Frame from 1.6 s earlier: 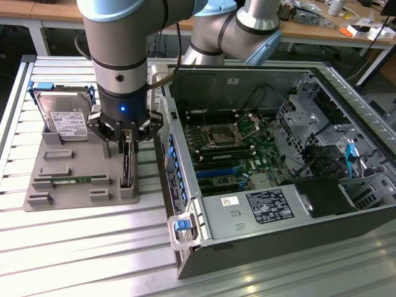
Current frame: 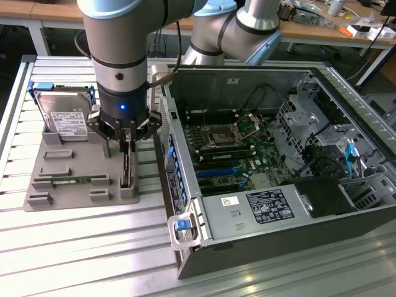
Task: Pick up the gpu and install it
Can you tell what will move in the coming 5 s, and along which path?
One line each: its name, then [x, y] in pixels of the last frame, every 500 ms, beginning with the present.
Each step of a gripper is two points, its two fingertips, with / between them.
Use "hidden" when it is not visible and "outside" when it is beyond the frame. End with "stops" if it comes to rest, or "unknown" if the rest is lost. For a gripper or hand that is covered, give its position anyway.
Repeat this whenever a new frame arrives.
black graphics card: [126, 160] [126, 157] [126, 154] [126, 151] [126, 148] [125, 145] [125, 140] [125, 137] [125, 132] [124, 127] [124, 121]
gripper: [133, 150]/[125, 150] [133, 147]/[125, 147] [133, 144]/[125, 145] [133, 141]/[124, 142] [133, 138]/[124, 138] [133, 135]/[124, 135] [132, 131]/[123, 131] [132, 127]/[123, 127] [132, 122]/[123, 123] [132, 118]/[122, 118] [132, 111]/[122, 112]

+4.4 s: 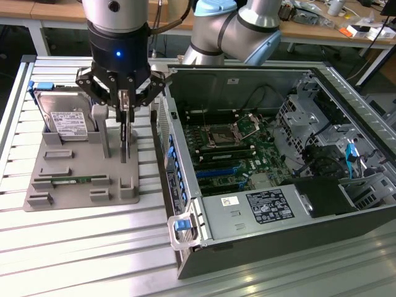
black graphics card: [124, 128] [124, 122] [124, 116] [124, 110] [124, 105] [123, 99] [123, 94] [123, 86] [122, 78] [121, 70] [120, 63]
gripper: [132, 119]/[122, 119] [132, 113]/[122, 113] [131, 106]/[121, 106] [131, 102]/[121, 102] [131, 97]/[121, 96] [131, 91]/[120, 91] [131, 85]/[120, 85] [130, 79]/[119, 79] [130, 71]/[119, 71] [130, 63]/[118, 62] [129, 54]/[117, 53]

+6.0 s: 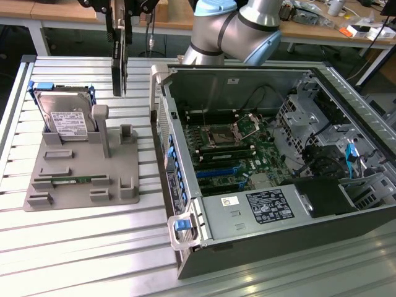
black graphics card: [119, 47] [121, 45] [124, 44] [126, 42] [129, 41] [132, 40] [135, 40] [138, 40] [141, 41] [143, 42] [146, 45]
gripper: [129, 38]/[116, 37] [128, 33]/[115, 32] [129, 33]/[116, 33] [133, 34]/[120, 33] [138, 34]/[125, 33] [141, 34]/[128, 34] [144, 35]/[132, 34] [146, 35]/[134, 34] [149, 35]/[136, 34] [150, 37]/[138, 36] [155, 39]/[143, 38]

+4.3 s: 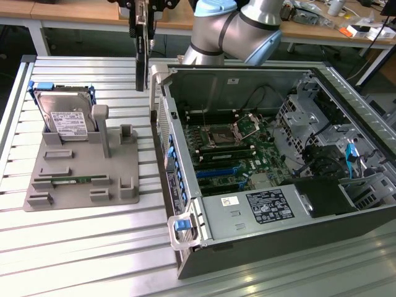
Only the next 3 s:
black graphics card: [142, 41] [145, 44] [152, 46] [160, 48] [166, 50] [170, 52] [172, 53]
gripper: [150, 36]/[137, 35] [152, 38]/[139, 38] [161, 40]/[149, 39] [168, 42]/[157, 41] [173, 43]/[161, 43] [177, 45]/[165, 44] [180, 46]/[169, 46]

